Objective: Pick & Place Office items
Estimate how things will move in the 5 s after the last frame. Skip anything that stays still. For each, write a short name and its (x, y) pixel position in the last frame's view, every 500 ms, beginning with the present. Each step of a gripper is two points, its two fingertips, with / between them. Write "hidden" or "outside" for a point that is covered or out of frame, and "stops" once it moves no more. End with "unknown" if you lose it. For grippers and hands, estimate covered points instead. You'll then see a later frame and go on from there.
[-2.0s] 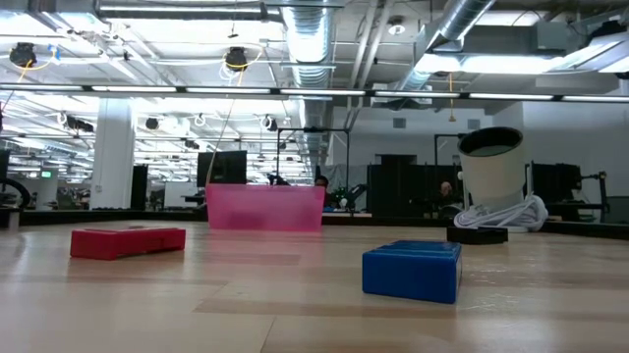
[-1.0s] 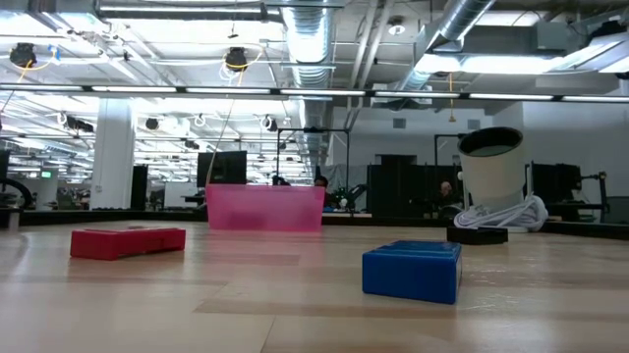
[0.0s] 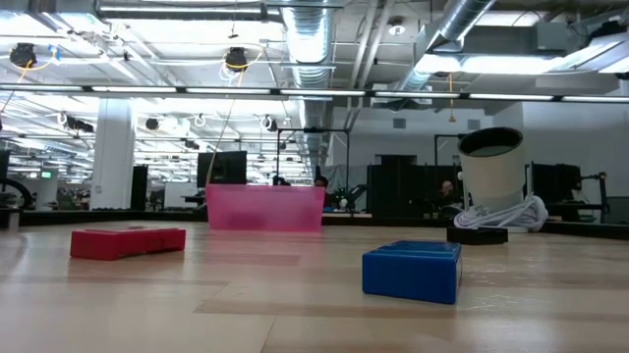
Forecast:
robot's right gripper: outside outside outside outside outside outside (606, 25)/(612, 46) (505, 39)/(488, 60) (487, 148)/(465, 156) (493, 208)/(464, 207) (500, 248)/(464, 242)

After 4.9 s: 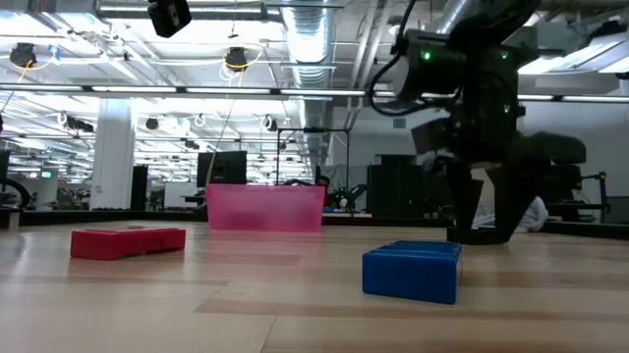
small black box: (478, 235) (478, 236) (538, 216) (597, 195) hidden hidden hidden hidden hidden hidden hidden
robot's right gripper: (498, 240)/(463, 235) (494, 250)/(467, 245) (494, 249)/(481, 247) (593, 211)/(577, 217) outside outside outside outside outside outside/(482, 1) outside

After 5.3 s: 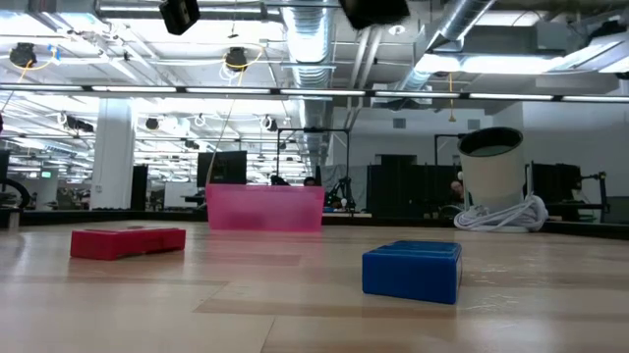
blue box: (413, 271) (413, 271) (413, 271) (413, 271) (413, 271) (419, 272) (483, 271) (595, 213) hidden hidden hidden
robot's right gripper: outside/(362, 14) (444, 143)/(369, 137) (431, 146)/(338, 139) (472, 208)/(370, 194) (489, 280)/(380, 255) (487, 280)/(402, 262) (530, 282)/(455, 271) outside/(617, 228) outside outside outside

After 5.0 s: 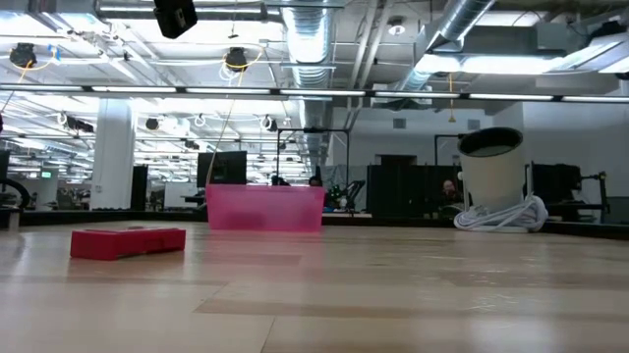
robot's left gripper: outside outside outside outside (136, 73)/(125, 37) outside outside outside outside outside outside

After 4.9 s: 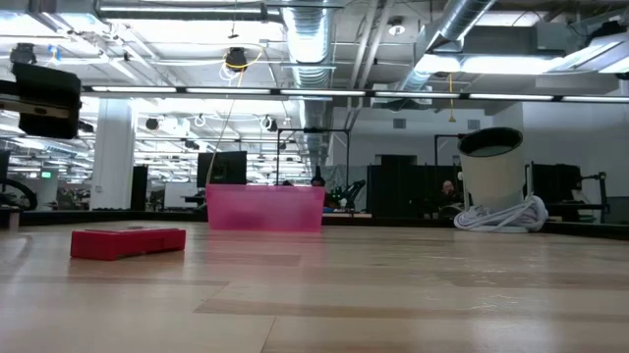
red box: (128, 242) (128, 242) (128, 242) (128, 242) (128, 242) (128, 242) (128, 242) (127, 242) (122, 241) (118, 241) (146, 230)
robot's left gripper: outside outside outside outside (290, 28)/(272, 10) (125, 180)/(65, 161) (177, 163)/(109, 133) (166, 193)/(177, 153) (116, 256)/(147, 233) (107, 267)/(125, 262) (115, 228)/(120, 221)

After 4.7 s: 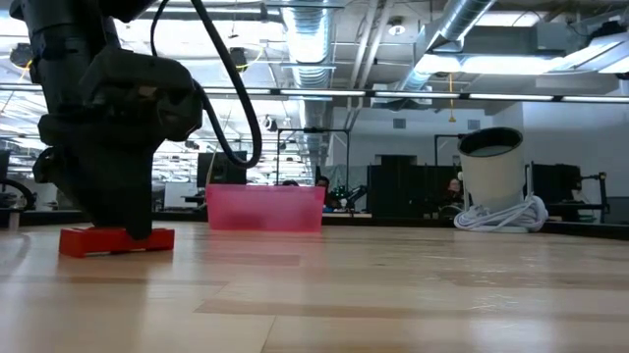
red box: (116, 240) (166, 223) (206, 210) (208, 208) (213, 202) hidden hidden hidden hidden hidden hidden
robot's left gripper: (101, 267)/(113, 264) (155, 154)/(155, 140) (182, 122)/(178, 108) (205, 186)/(188, 174) (242, 160)/(241, 155) outside outside outside outside outside (201, 22)/outside

